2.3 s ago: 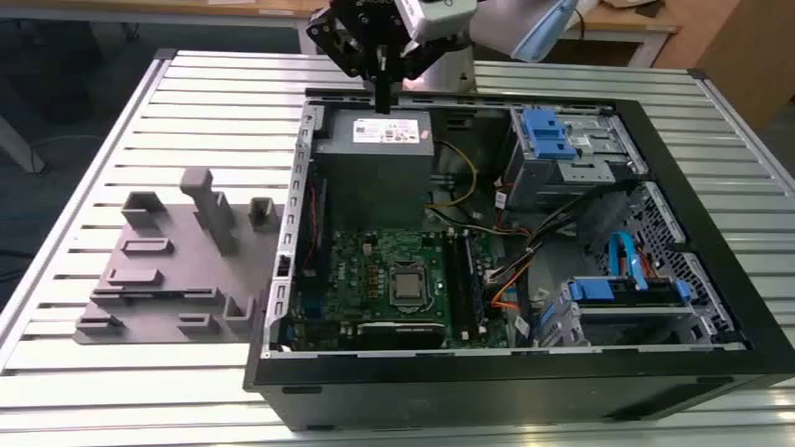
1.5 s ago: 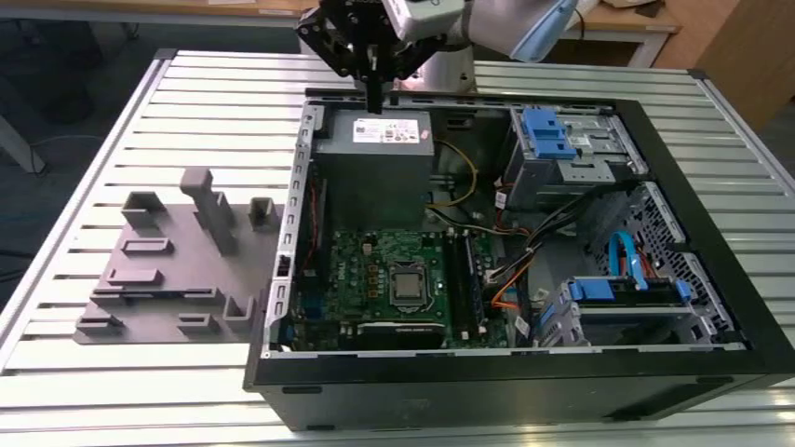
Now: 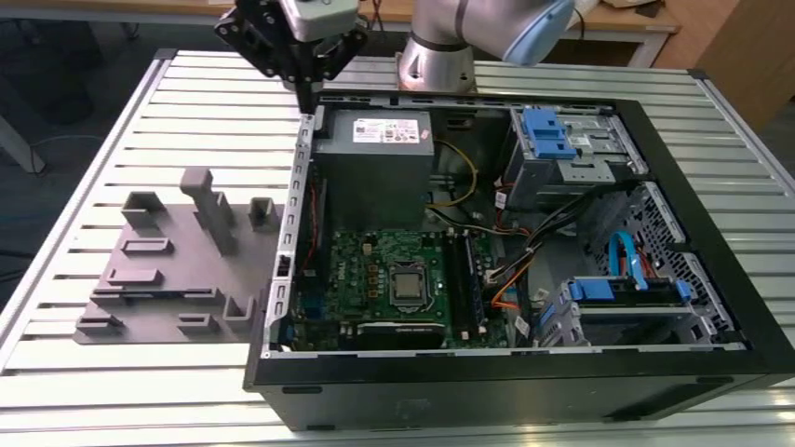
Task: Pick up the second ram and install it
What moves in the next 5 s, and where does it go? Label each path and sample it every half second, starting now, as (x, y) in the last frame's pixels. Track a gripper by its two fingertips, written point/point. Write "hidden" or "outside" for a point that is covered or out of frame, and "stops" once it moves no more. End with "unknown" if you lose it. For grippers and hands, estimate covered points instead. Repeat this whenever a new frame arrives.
gripper: (314, 105)/(314, 105) (294, 106)/(294, 106) (283, 108)/(283, 108) (273, 110)/(273, 110) (265, 113)/(265, 113) (258, 119)/(258, 119) (250, 129)/(250, 129) (234, 138)/(234, 138) (214, 143)/(214, 143) (192, 145)/(192, 145) (171, 147)/(171, 147)

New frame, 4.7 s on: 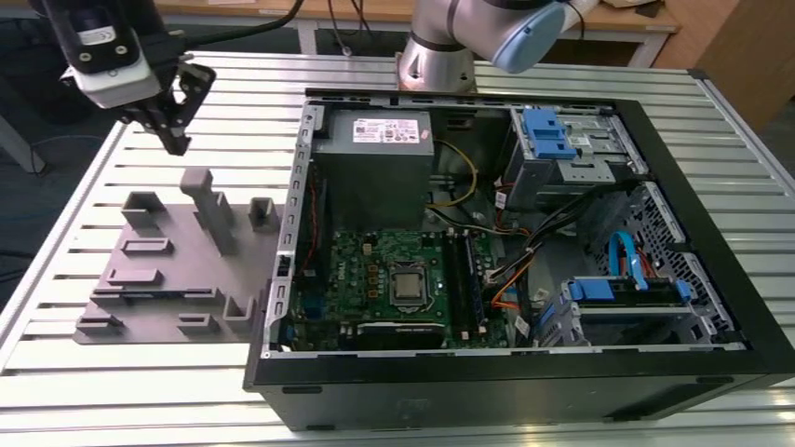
gripper: (184, 146)/(184, 146) (164, 148)/(164, 148) (151, 153)/(151, 153) (142, 158)/(142, 158) (134, 165)/(134, 165) (129, 171)/(129, 171) (126, 177)/(126, 177) (127, 184)/(127, 184) (124, 197)/(124, 197) (125, 212)/(125, 212) (136, 220)/(136, 220)

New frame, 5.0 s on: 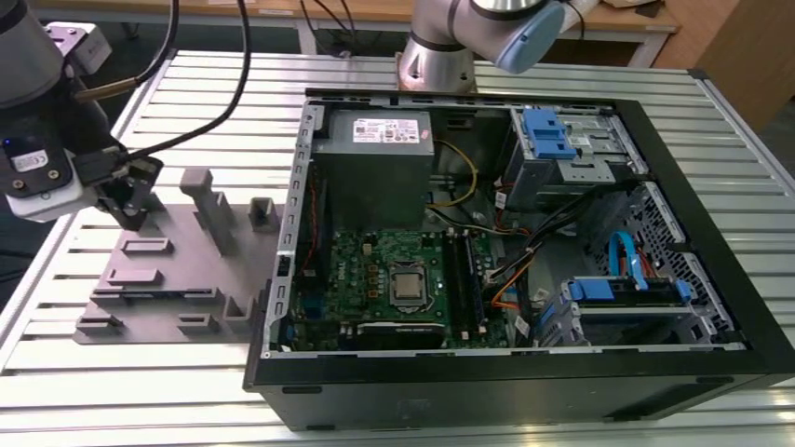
gripper: (136, 220)/(136, 220) (136, 230)/(136, 230) (138, 238)/(138, 238) (140, 245)/(140, 245) (143, 251)/(143, 251) (144, 258)/(144, 258) (146, 266)/(146, 266) (147, 274)/(147, 274) stops

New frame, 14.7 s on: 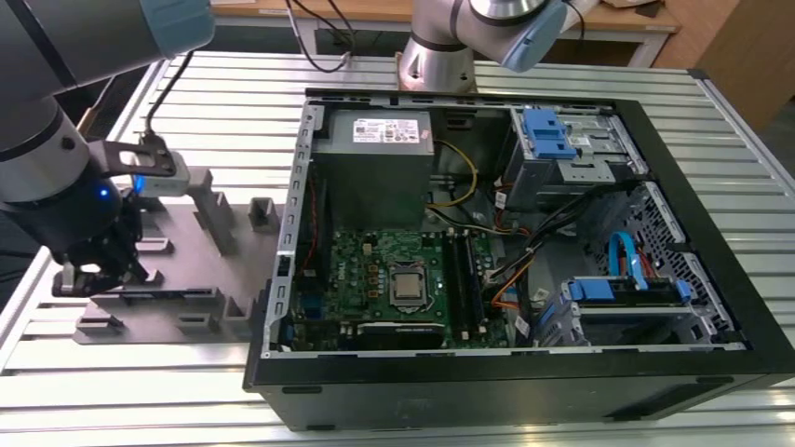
gripper: (136, 278)/(136, 278) (136, 278)/(136, 278) (135, 279)/(135, 279) (135, 279)/(135, 279) (136, 277)/(135, 280) (138, 275)/(135, 284) (141, 280)/(138, 289) (144, 284)/(142, 293) (147, 287)/(145, 296) stops

